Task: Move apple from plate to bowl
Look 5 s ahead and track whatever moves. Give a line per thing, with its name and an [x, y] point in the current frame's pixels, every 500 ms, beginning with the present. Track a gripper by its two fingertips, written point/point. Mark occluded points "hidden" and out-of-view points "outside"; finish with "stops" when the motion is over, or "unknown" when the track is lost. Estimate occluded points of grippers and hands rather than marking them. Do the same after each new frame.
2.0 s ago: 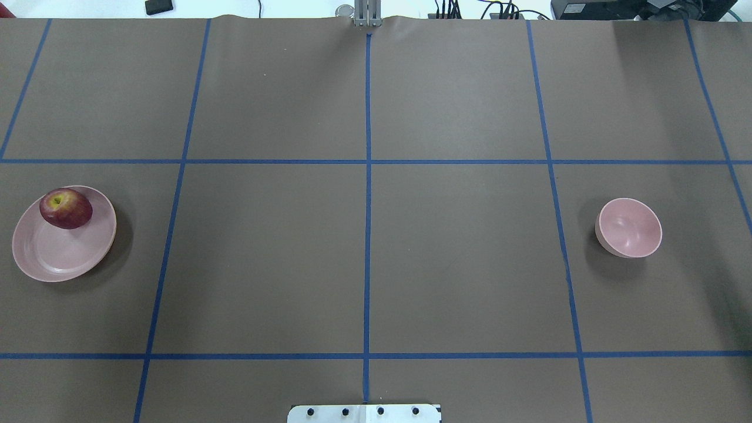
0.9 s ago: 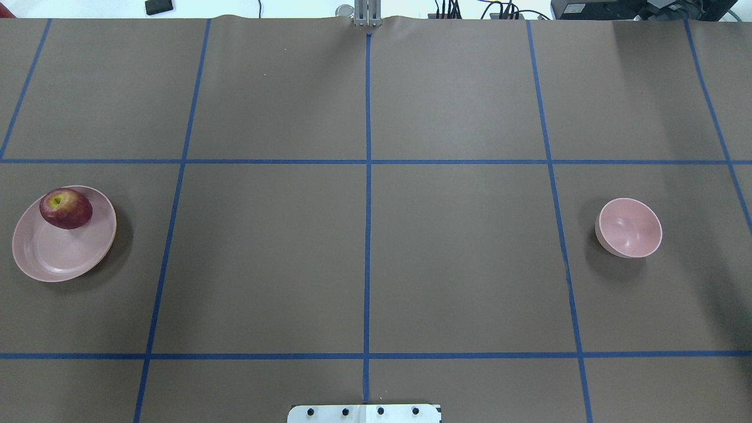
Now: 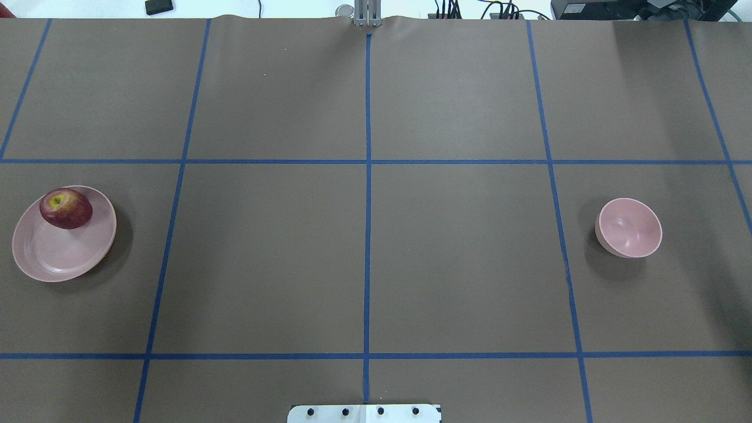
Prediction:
pink bowl: [629, 228] [629, 228] [629, 228] [629, 228] [629, 228] [629, 228] [628, 228] [623, 225] [599, 213] [519, 197] [440, 181]
robot's right gripper: outside outside outside [734, 202]/outside [685, 204]/[723, 202] [644, 215]/[680, 211] [635, 219]/[662, 216] [639, 220]/[642, 219] [628, 209]/[629, 209] [551, 197]/[553, 197] [440, 185]/[442, 185]

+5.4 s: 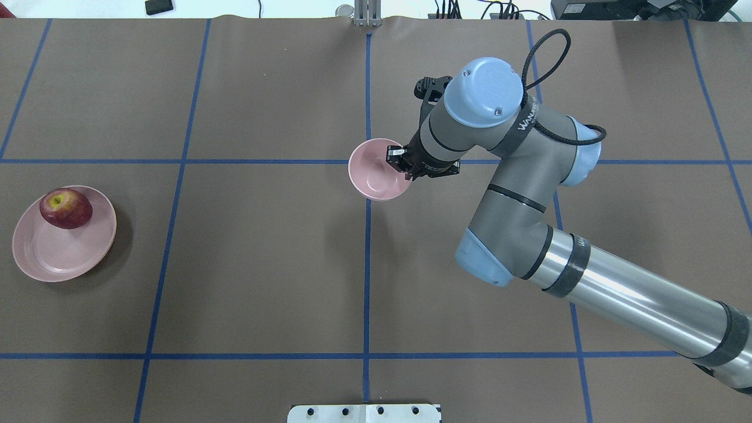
robot's left gripper: outside outside outside outside outside outside outside outside/[9, 175] outside/[24, 179] outside/[45, 187] [17, 189]/[61, 194]
robot's right gripper: [410, 176]/[412, 176] [401, 171]/[403, 172] [396, 170]/[398, 170] [396, 170]/[398, 170] [385, 162]/[415, 168] [505, 148]/[548, 154] [695, 177]/[737, 169] [738, 189]/outside [741, 196]/outside [740, 191]/outside [725, 172]/outside

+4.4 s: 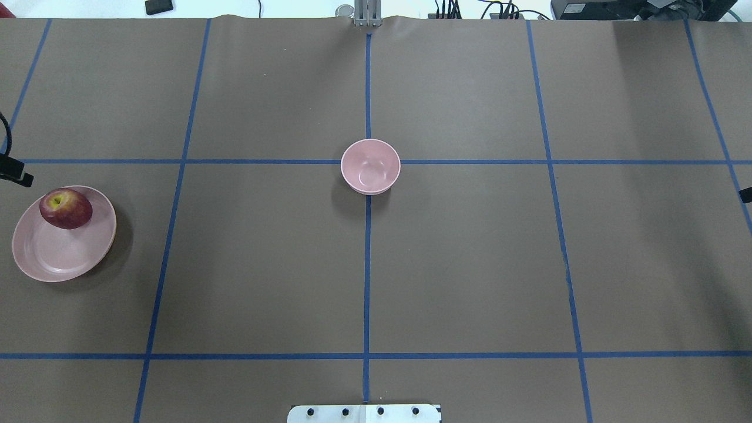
red apple: [66, 208] [66, 208] [67, 208] [67, 208] [65, 208] [73, 197] [127, 173] [241, 151] [337, 142] [367, 152] [369, 161]
robot's left gripper: outside/[41, 186] [15, 188]/[59, 194] [33, 199]/[76, 204] [43, 208]/[86, 213] [45, 208]/[88, 212] [55, 209]/[91, 212] [96, 158]/[136, 158] [219, 145]/[262, 146] [320, 141]/[361, 140] [353, 155]/[391, 152] [348, 162]/[383, 159]
robot's right gripper: [742, 194]/outside [726, 173]/outside stops

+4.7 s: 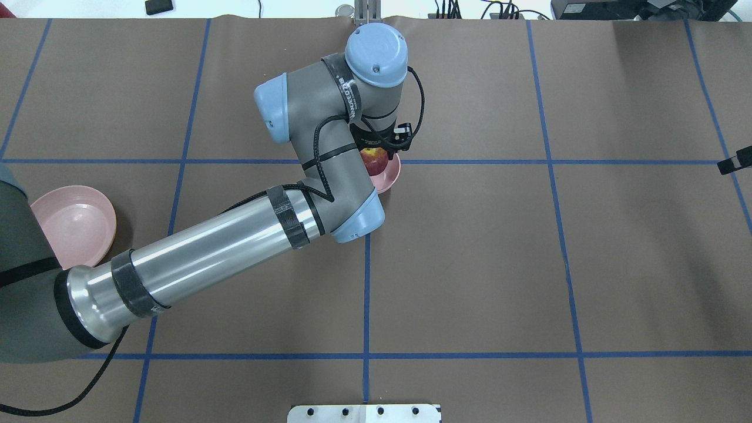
robot's left gripper: [351, 159]/[387, 156] [347, 163]/[383, 160] [347, 167]/[388, 162] [339, 157]/[383, 150] [204, 160]/[252, 161] [15, 157]/[67, 173] outside outside outside outside outside
robot's right gripper: [722, 168]/outside [722, 169]/outside [723, 169]/outside [723, 170]/outside [730, 167]/outside outside [750, 182]/outside outside outside outside outside

